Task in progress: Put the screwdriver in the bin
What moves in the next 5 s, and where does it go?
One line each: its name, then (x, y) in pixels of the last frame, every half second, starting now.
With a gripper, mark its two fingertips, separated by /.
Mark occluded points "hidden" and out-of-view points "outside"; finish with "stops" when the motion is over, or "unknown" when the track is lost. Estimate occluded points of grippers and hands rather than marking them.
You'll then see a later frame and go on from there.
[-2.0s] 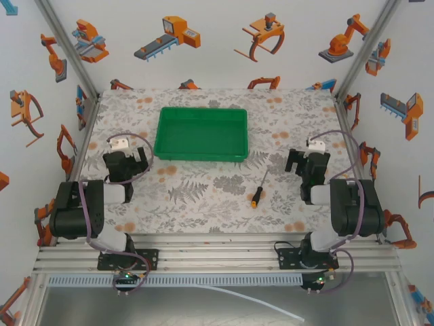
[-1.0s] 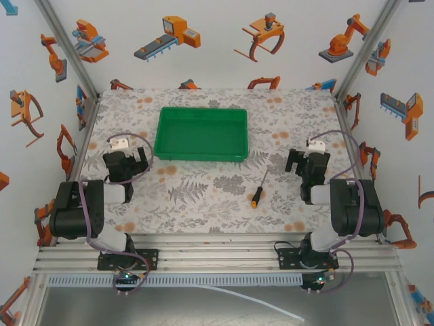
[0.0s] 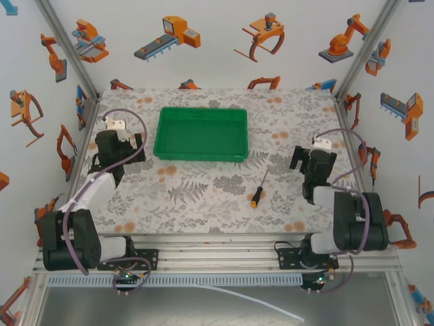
black and orange screwdriver: (259, 192) (259, 192) (259, 192) (259, 192) (260, 192) (260, 192) (260, 192) (262, 192) (263, 191) (264, 179) (259, 163)
left gripper: (103, 138)/(138, 134) (98, 131)/(136, 130) (96, 127)/(136, 128) (99, 127)/(139, 130) stops
right gripper: (292, 168)/(325, 175) (290, 172)/(323, 183) (278, 180)/(310, 191) (247, 197)/(277, 202) (248, 198)/(276, 203) (250, 199)/(275, 204) (251, 200)/(273, 204) (254, 200)/(270, 203) (256, 199)/(269, 202) (257, 189)/(270, 192) (252, 172)/(265, 175)

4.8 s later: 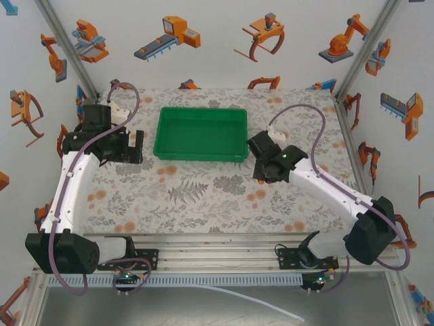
black and orange screwdriver: (264, 166) (251, 157) (238, 148) (224, 139) stops
left gripper: (100, 128)/(140, 131) (101, 129)/(141, 132) (101, 129)/(141, 132) (101, 130)/(141, 133) (101, 130)/(140, 133) (100, 130)/(140, 132) (89, 134)/(128, 130) (90, 144)/(125, 135) (97, 151)/(130, 140) (101, 154)/(134, 144) (105, 156)/(139, 147)
right gripper: (257, 177)/(271, 180) (245, 166)/(257, 168) (233, 156)/(244, 156) (222, 145)/(231, 145) (219, 144)/(235, 143) (218, 141)/(239, 139) (245, 142)/(278, 144) (275, 159)/(312, 164) (288, 173)/(322, 178) stops

